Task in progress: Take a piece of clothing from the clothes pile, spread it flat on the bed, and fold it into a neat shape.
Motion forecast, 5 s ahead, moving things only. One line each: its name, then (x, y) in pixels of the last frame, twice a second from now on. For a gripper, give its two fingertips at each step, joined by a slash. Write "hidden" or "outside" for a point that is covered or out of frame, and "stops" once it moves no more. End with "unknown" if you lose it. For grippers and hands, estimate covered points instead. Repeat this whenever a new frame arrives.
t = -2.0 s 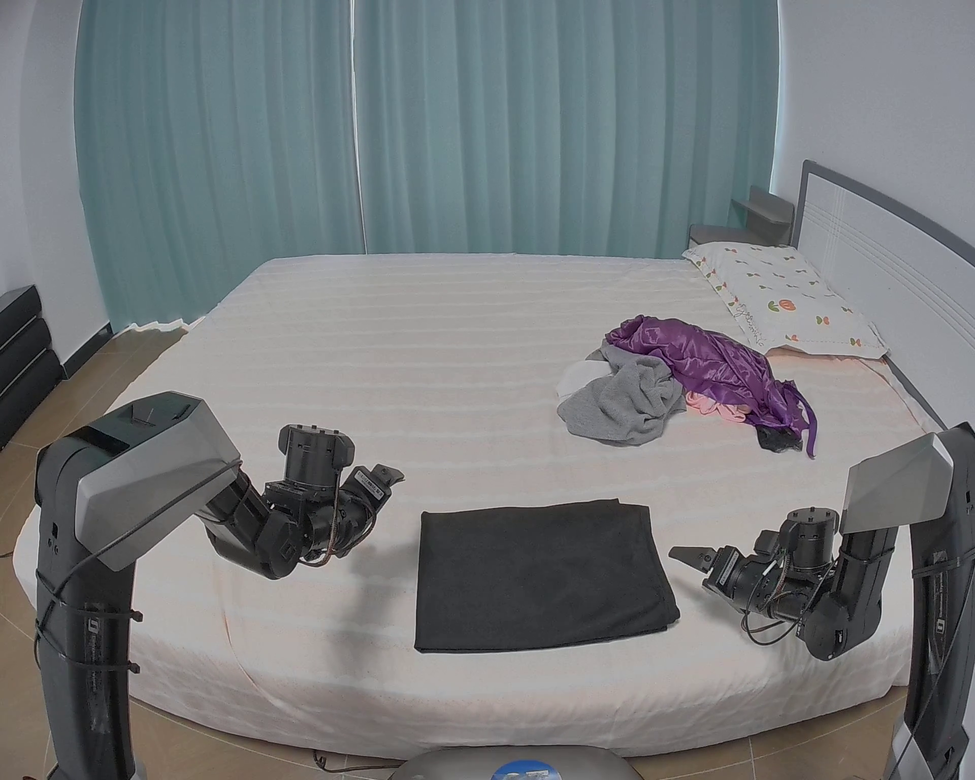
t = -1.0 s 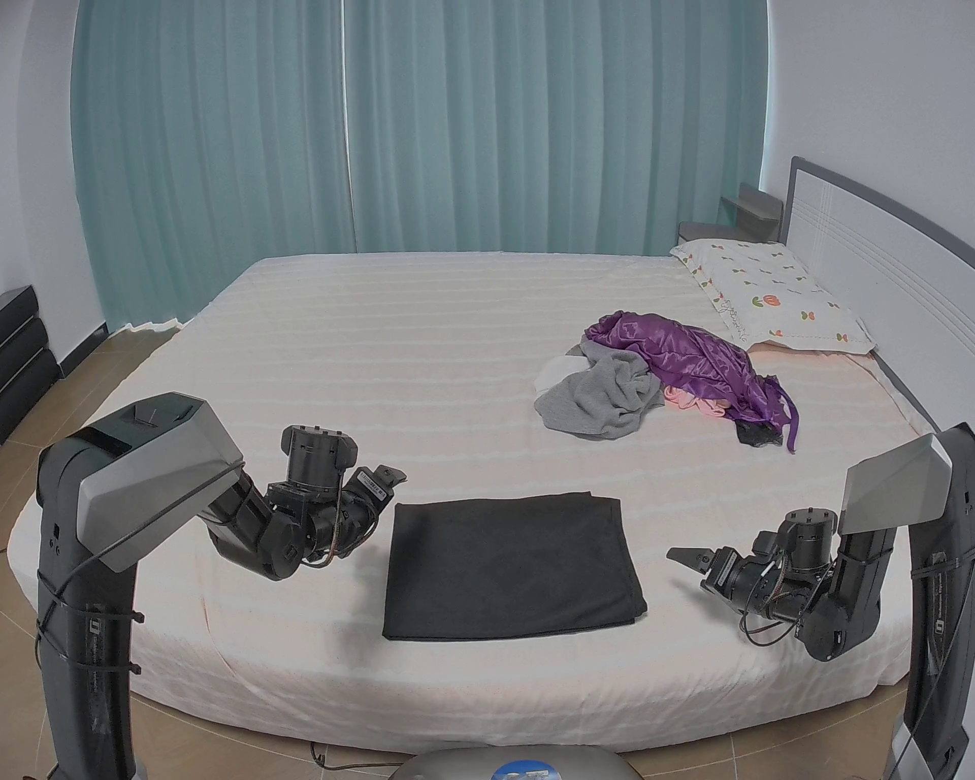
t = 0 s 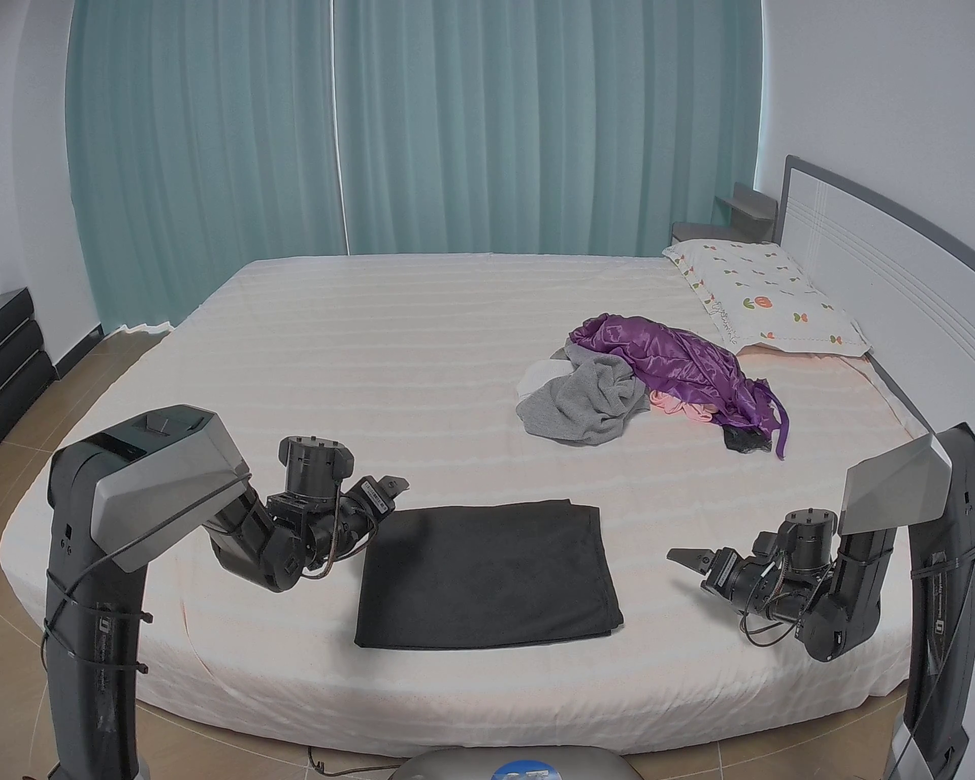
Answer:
robot's left gripper: (357, 522)/(402, 482) (357, 549)/(409, 521) (357, 565)/(411, 541) (381, 554)/(384, 552) (380, 554)/(383, 552) (377, 548)/(380, 546) (377, 544)/(380, 542) (375, 545)/(378, 543) (369, 543)/(372, 541) stops

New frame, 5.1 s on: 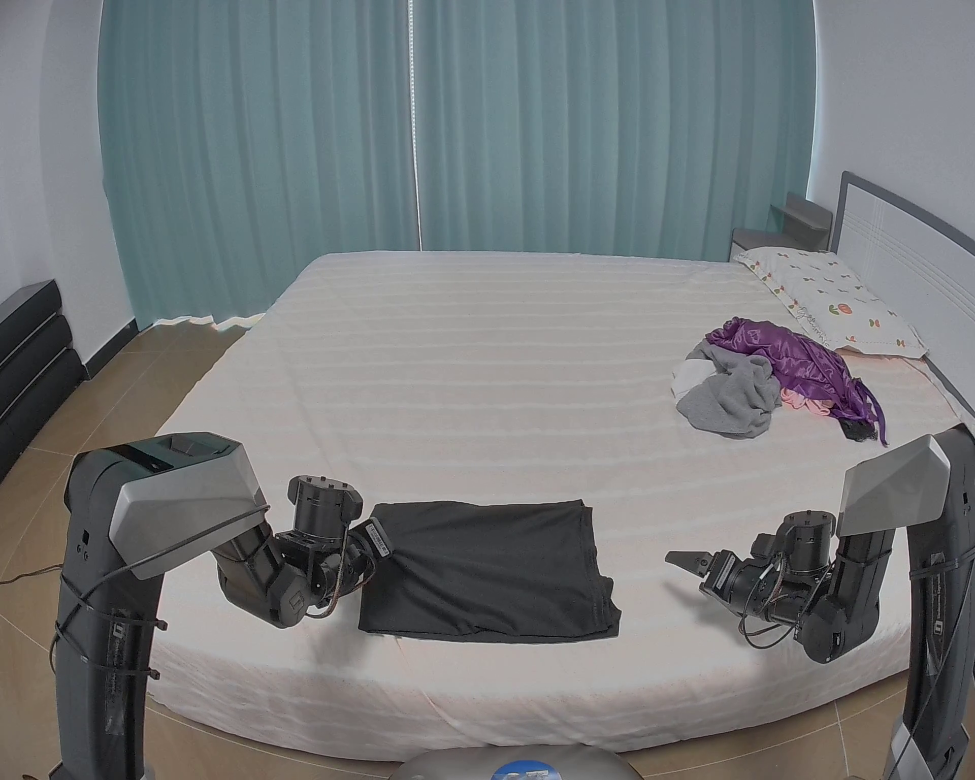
robot's left gripper: (368, 540)/(371, 538) (368, 545)/(371, 543) (362, 557)/(365, 556) (342, 567)/(384, 544) (333, 561)/(385, 527) (305, 519)/(352, 475) (227, 397)/(279, 342) (110, 386)/(161, 324) (16, 420)/(59, 365) outside outside
robot's right gripper: (671, 556)/(704, 585) (671, 556)/(704, 585) (671, 557)/(704, 585) (671, 557)/(704, 585) (671, 556)/(704, 585) (688, 522)/(720, 554) (775, 416)/(808, 445) (877, 413)/(903, 430) (887, 567)/(915, 555) (928, 662)/(960, 597) outside

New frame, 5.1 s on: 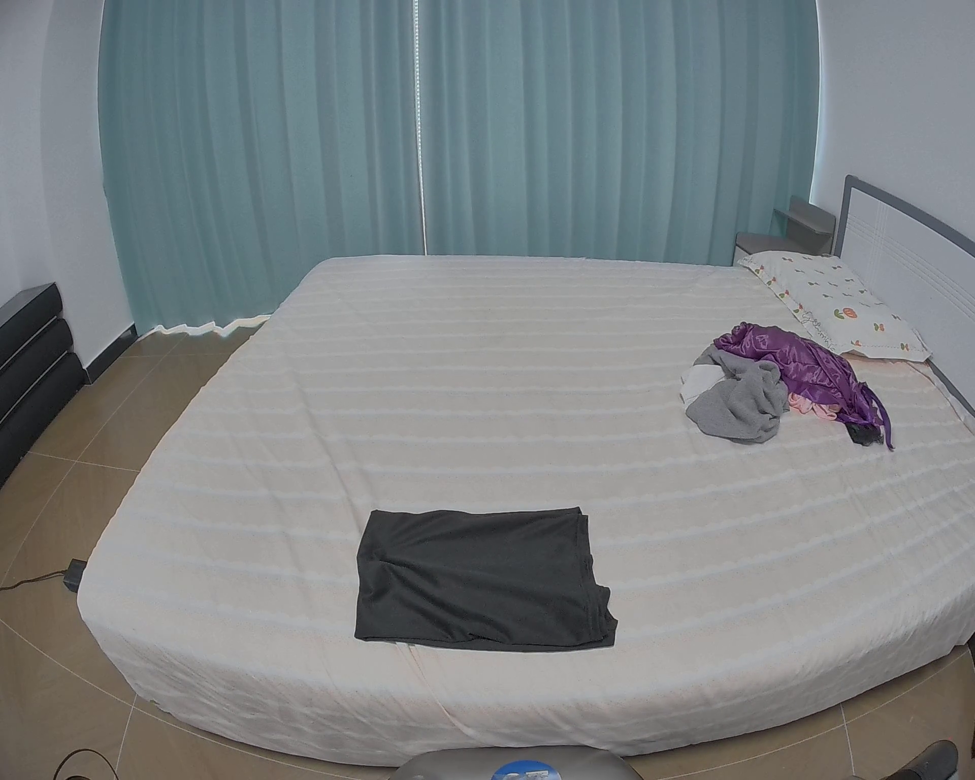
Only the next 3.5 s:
robot's left gripper: outside outside (5, 616)/(69, 648) (60, 647)/(132, 706) (38, 639)/(103, 676) (73, 654)/(141, 717) (39, 640)/(107, 679) (51, 650)/(120, 691)
robot's right gripper: outside (952, 642)/outside (911, 665)/(964, 613) (913, 658)/(966, 622) stops

